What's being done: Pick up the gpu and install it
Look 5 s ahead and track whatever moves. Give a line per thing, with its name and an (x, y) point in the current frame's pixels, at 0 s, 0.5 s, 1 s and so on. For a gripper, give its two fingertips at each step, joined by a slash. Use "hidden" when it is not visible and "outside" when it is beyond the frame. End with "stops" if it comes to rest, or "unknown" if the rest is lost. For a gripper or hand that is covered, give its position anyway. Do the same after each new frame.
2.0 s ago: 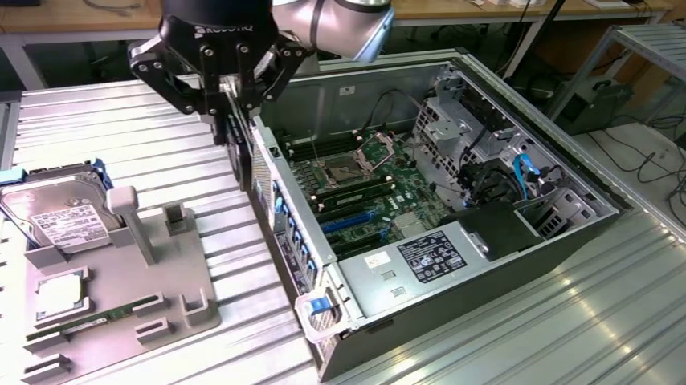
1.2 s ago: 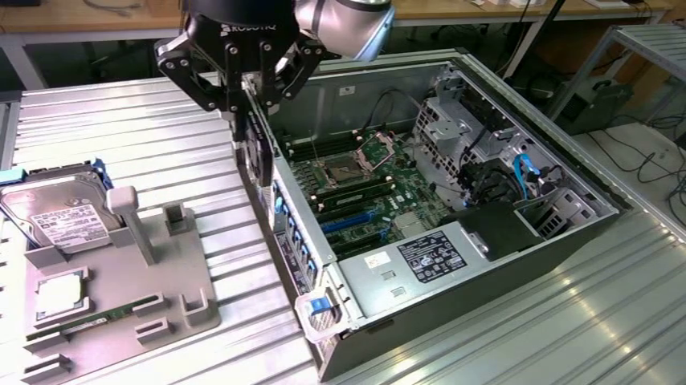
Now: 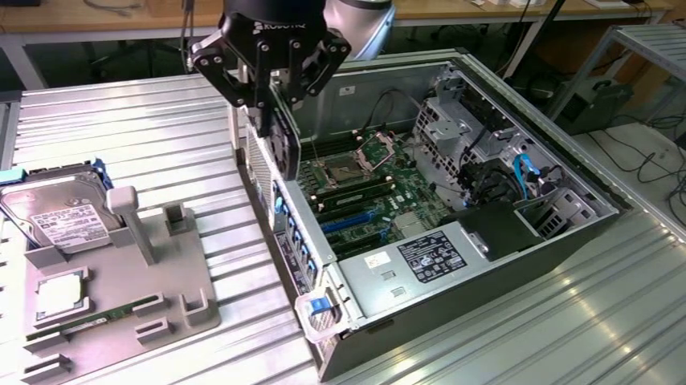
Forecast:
graphics card: (280, 126) (290, 124) (300, 122) (310, 119) (321, 117) (333, 114) (345, 112) (357, 109) (368, 107) (377, 105) (387, 103)
gripper: (284, 128)/(266, 131) (292, 127)/(275, 130) (302, 125)/(286, 128) (311, 123)/(294, 126) (320, 122)/(304, 125) (332, 120)/(317, 123) (344, 118)/(329, 121) (355, 116)/(340, 119) (367, 114)/(353, 117) (379, 112)/(365, 115) (390, 110)/(376, 113)

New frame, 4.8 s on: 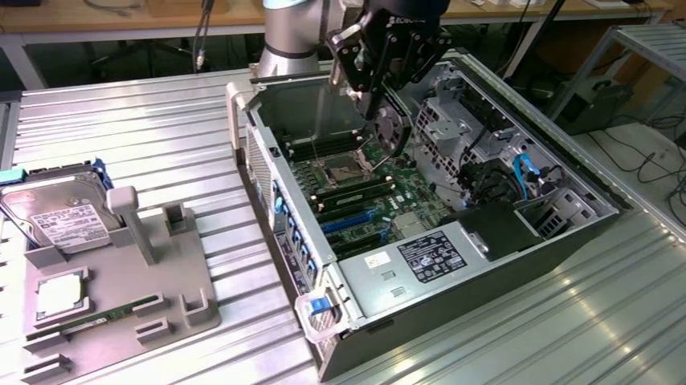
graphics card: (383, 104) (394, 101) (405, 99) (417, 97) (424, 95) stops
gripper: (385, 111)/(371, 114) (395, 110)/(382, 112) (404, 108)/(392, 110) (416, 106)/(404, 108) (430, 104)/(418, 106) stops

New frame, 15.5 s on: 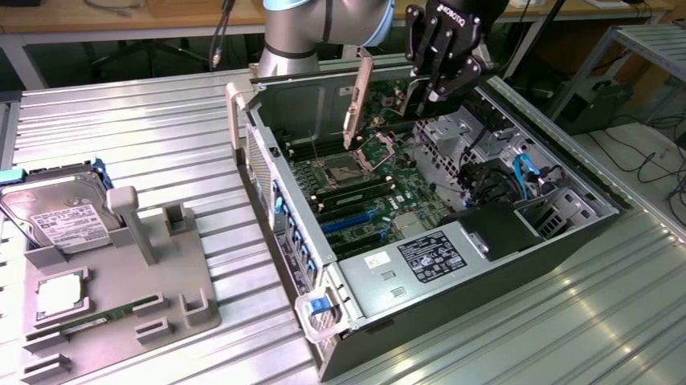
graphics card: (409, 98) (409, 100) (408, 102) (406, 104) (405, 106) (405, 107) (405, 108) (404, 110) (403, 111) stops
gripper: (416, 103)/(424, 112) (415, 104)/(423, 113) (414, 106)/(422, 116) (413, 109)/(421, 118) (412, 111)/(420, 120) (412, 112)/(420, 121) (412, 113)/(419, 123) (411, 116)/(418, 125) stops

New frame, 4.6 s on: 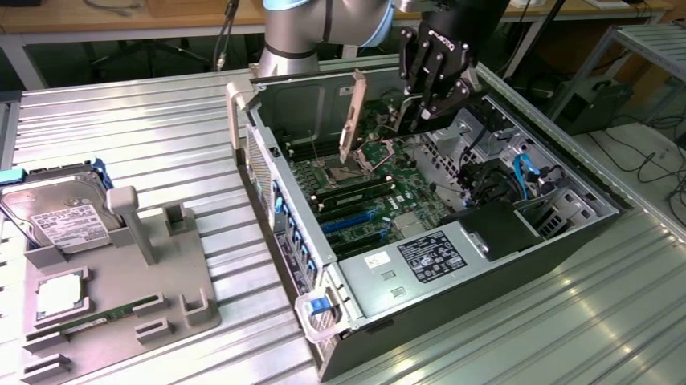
graphics card: (402, 113) (401, 115) (401, 117) (400, 118) (399, 120) (398, 122) (398, 125) (397, 127) (395, 129) (393, 132) (392, 135)
gripper: (410, 119)/(417, 128) (409, 120)/(417, 129) (409, 121)/(416, 130) (408, 122)/(415, 132) (407, 124)/(415, 133) (407, 127)/(414, 137) (406, 130)/(413, 139) (405, 131)/(412, 141) (404, 132)/(411, 142) (402, 135)/(409, 145) (399, 138)/(406, 147)

